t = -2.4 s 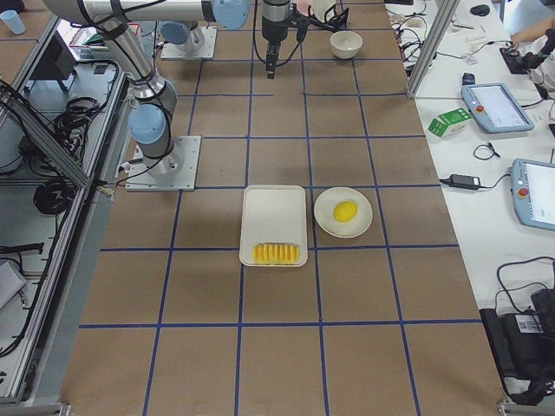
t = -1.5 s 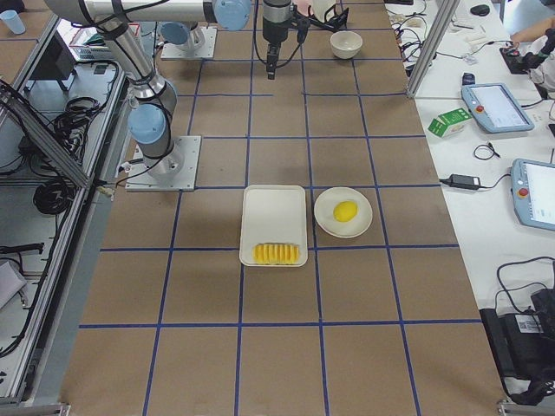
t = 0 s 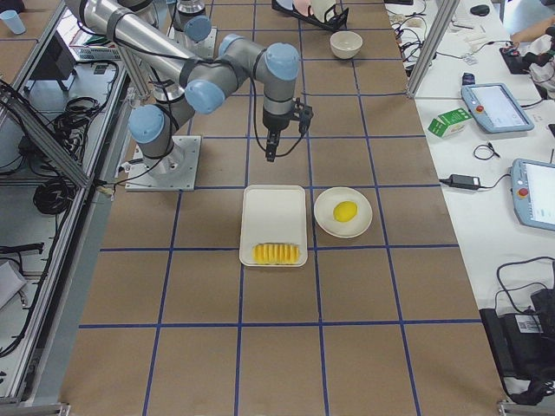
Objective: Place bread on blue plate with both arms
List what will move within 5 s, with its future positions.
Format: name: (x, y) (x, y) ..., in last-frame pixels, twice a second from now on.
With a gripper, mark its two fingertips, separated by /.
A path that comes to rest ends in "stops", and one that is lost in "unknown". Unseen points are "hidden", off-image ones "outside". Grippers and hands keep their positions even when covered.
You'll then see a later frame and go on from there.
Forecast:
yellow ridged bread: (277, 254) (277, 254) (277, 254) (277, 254) (277, 254) (276, 253) (278, 242) (282, 215) (287, 171) (291, 141) (293, 119)
blue plate: (287, 1) (287, 1) (287, 1) (287, 1) (287, 0) hidden hidden hidden hidden hidden (320, 61)
left gripper: (270, 162)/(271, 154) (270, 202)/(271, 193) (270, 242)/(271, 232) (271, 273)/(271, 262) (275, 267)/(275, 256) (275, 262)/(275, 252) (278, 247)/(278, 239) (284, 220)/(284, 212) (289, 174)/(289, 167) (292, 142)/(292, 136) (294, 120)/(294, 115)

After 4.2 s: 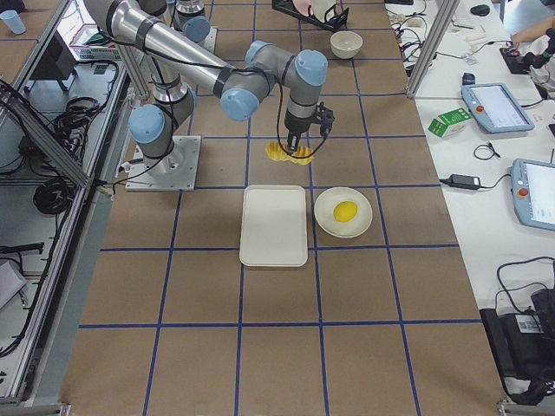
yellow ridged bread: (290, 153) (292, 132) (294, 111) (297, 104) (300, 96) (304, 88) stops
blue plate: hidden hidden (320, 61) (311, 77) (306, 87) stops
left gripper: (291, 155)/(291, 149) (293, 133)/(293, 128) (295, 112)/(295, 107) (297, 105)/(297, 99) (300, 97)/(300, 92) (304, 89)/(304, 85) (305, 88)/(305, 83) (305, 90)/(305, 84) (305, 90)/(305, 84) (309, 86)/(309, 80) (302, 81)/(302, 76)
right gripper: outside outside (314, 49)/(314, 52) (308, 65)/(308, 67) (304, 74)/(304, 77) (304, 71)/(304, 76) outside outside outside outside outside

